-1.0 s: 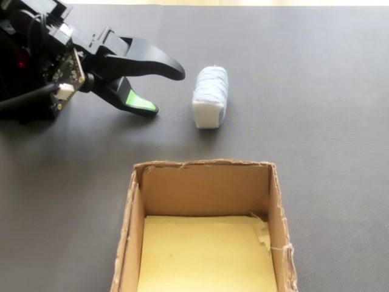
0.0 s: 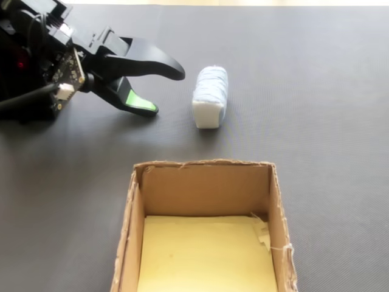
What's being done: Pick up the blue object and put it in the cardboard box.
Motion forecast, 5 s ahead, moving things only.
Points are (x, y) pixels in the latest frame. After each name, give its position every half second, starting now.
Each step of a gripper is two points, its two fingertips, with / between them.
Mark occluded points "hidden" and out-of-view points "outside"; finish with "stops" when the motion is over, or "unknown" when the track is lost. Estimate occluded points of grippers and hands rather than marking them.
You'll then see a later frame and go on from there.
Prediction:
black robot gripper: (184, 76)/(157, 111) (184, 76)/(157, 111) (184, 76)/(157, 111) (184, 76)/(157, 111) (184, 76)/(157, 111) (184, 76)/(157, 111) (184, 76)/(157, 111) (186, 72)/(160, 108) (196, 55)/(171, 92) (212, 65)/(175, 90) (227, 83)/(185, 99)

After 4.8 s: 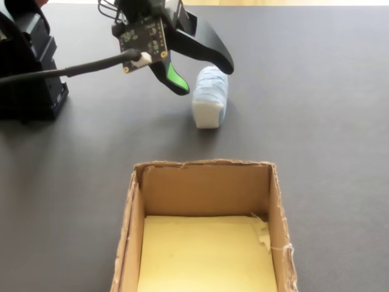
light blue yarn-wrapped block: (210, 97) (196, 99) (201, 99) (199, 77) (206, 101) (200, 158) (180, 211) (168, 242) stops
black robot gripper: (231, 72)/(188, 92) (221, 100)/(182, 108) (223, 97)/(194, 112) (222, 70)/(196, 95) (231, 98)/(202, 121) (226, 147)/(195, 166) (227, 118)/(204, 150) (240, 47)/(222, 95) (229, 23)/(208, 69) (196, 55)/(172, 91) (185, 70)/(160, 103)

